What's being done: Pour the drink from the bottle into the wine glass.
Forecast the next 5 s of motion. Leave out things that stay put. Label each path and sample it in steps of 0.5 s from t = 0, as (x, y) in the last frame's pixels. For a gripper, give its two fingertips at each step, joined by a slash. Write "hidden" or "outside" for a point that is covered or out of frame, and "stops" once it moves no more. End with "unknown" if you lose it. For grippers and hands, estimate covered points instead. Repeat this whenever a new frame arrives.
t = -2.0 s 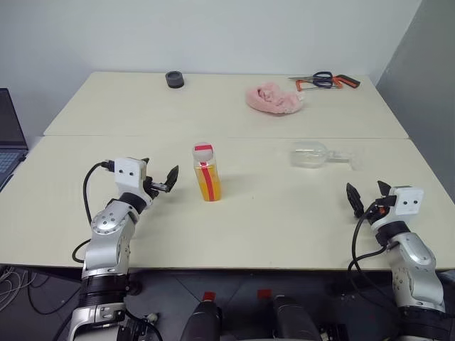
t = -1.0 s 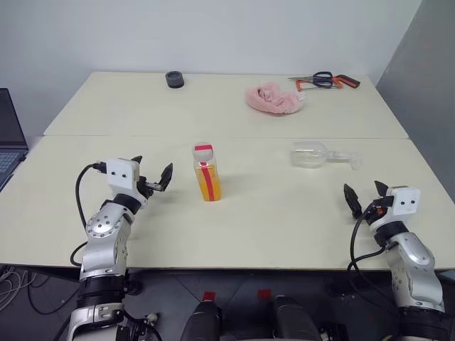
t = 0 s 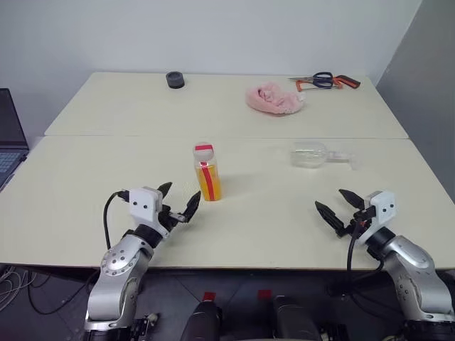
left gripper: (172, 182)/(200, 190) (191, 176)/(220, 185) (193, 175)/(221, 183) (195, 177)/(222, 185) (200, 175)/(231, 182) (194, 168)/(224, 172) (186, 162)/(215, 167) (186, 158)/(216, 162) (185, 154)/(217, 158) (187, 153)/(215, 157) (193, 152)/(219, 156)
right gripper: (315, 201)/(339, 189) (316, 204)/(339, 191) (316, 206)/(338, 193) (315, 210)/(338, 196) (315, 211)/(336, 198) (314, 209)/(336, 195) (311, 207)/(333, 193) (309, 208)/(331, 193) (307, 208)/(329, 194) (307, 208)/(328, 193) (304, 204)/(325, 188)

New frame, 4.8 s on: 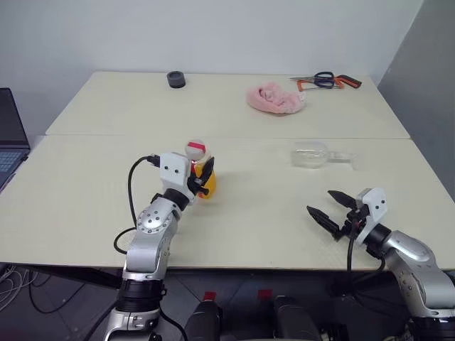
bottle of orange drink: (201, 170) (212, 168) (224, 165) (241, 165) (251, 170) (261, 175) (259, 175) (257, 173) (265, 171) (269, 167) (267, 164)
white bottle cap with red stripe: (196, 149) (208, 146) (220, 142) (239, 143) (251, 148) (263, 154) (261, 153) (260, 152) (269, 150) (275, 145) (274, 143)
left gripper: (188, 153)/(214, 156) (201, 150)/(226, 155) (214, 146)/(238, 154) (236, 146)/(256, 156) (252, 153)/(266, 166) (268, 160)/(275, 176) (268, 159)/(275, 175) (268, 157)/(276, 173) (274, 156)/(283, 172) (276, 150)/(286, 166) (276, 148)/(285, 163)
right gripper: (306, 206)/(328, 190) (300, 201)/(322, 184) (294, 195)/(316, 177) (281, 186)/(303, 166) (267, 173)/(290, 154) (254, 160)/(277, 142) (250, 157)/(263, 142) (251, 158)/(258, 138) (256, 152)/(272, 128) (255, 146)/(285, 128) (263, 139)/(279, 131)

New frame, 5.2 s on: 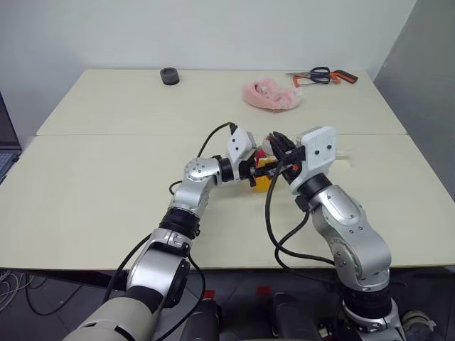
left gripper: (275, 148)/(284, 163) (274, 148)/(284, 163) (274, 148)/(284, 164) (274, 149)/(284, 164) (274, 149)/(284, 165) (274, 148)/(284, 164) (274, 148)/(284, 163) (273, 148)/(281, 164) (274, 158)/(280, 175) (279, 152)/(285, 168) (274, 142)/(284, 157)
right gripper: (269, 134)/(274, 131) (261, 141)/(281, 134) (262, 140)/(278, 133) (264, 135)/(272, 131) (265, 134)/(269, 131) (259, 137)/(275, 130) (253, 140)/(280, 129) (255, 138)/(274, 130) (255, 155)/(263, 139) (257, 158)/(276, 132) (251, 143)/(282, 128)

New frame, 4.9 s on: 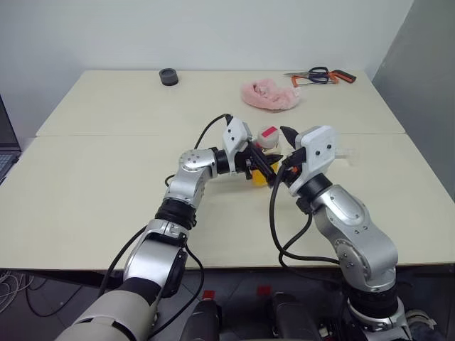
bottle of orange drink: (265, 158) (268, 162) (267, 162) (266, 165) (265, 171) stops
white bottle cap with red stripe: (268, 136) (272, 140) (272, 141) (269, 143) (269, 151) stops
left gripper: (273, 141)/(283, 156) (277, 146)/(287, 161) (277, 146)/(286, 162) (276, 150)/(283, 166) (278, 158)/(283, 175) stops
right gripper: (249, 142)/(280, 126) (260, 148)/(291, 135) (255, 143)/(287, 128) (254, 146)/(275, 131) (256, 161)/(268, 140) (258, 168)/(276, 138) (259, 153)/(286, 129) (257, 158)/(286, 133) (265, 157)/(294, 133) (272, 157)/(302, 132) (274, 160)/(303, 136)

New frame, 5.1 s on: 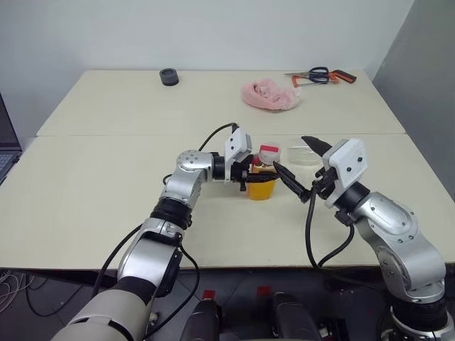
right gripper: (273, 161)/(301, 137) (266, 170)/(292, 145) (258, 168)/(284, 141) (255, 159)/(283, 133) (257, 153)/(287, 129) (261, 155)/(291, 132) (262, 155)/(291, 133) (260, 156)/(289, 134) (259, 157)/(287, 136) (256, 151)/(282, 133) (254, 155)/(279, 137)

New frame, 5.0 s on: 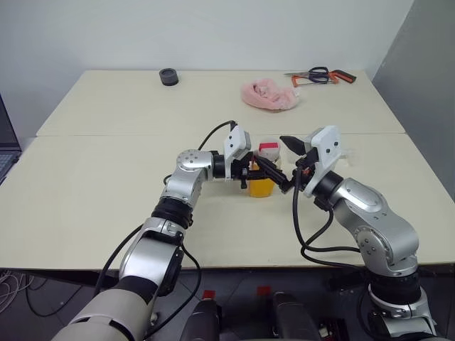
bottle of orange drink: (264, 170) (263, 170) (263, 170) (263, 170) (263, 170) (263, 170) (263, 169) (254, 162) (231, 147) (193, 136) (171, 134)
white bottle cap with red stripe: (269, 149) (268, 150) (267, 150) (267, 149) (271, 147) (280, 145) (314, 170) (330, 188) hidden hidden hidden
left gripper: (276, 156)/(282, 171) (275, 157)/(281, 173) (274, 157)/(281, 172) (274, 157)/(281, 172) (274, 156)/(281, 172) (274, 156)/(281, 172) (274, 154)/(281, 169) (262, 148)/(272, 161) (231, 132)/(247, 143) (183, 119)/(206, 125) (156, 117)/(182, 121)
right gripper: (254, 155)/(279, 137) (254, 154)/(279, 136) (252, 152)/(278, 136) (254, 150)/(275, 136) (260, 147)/(275, 137) (269, 143)/(285, 135) (304, 169)/(321, 162) (310, 187)/(328, 178) (284, 188)/(306, 171) (241, 179)/(263, 156) (218, 178)/(239, 154)

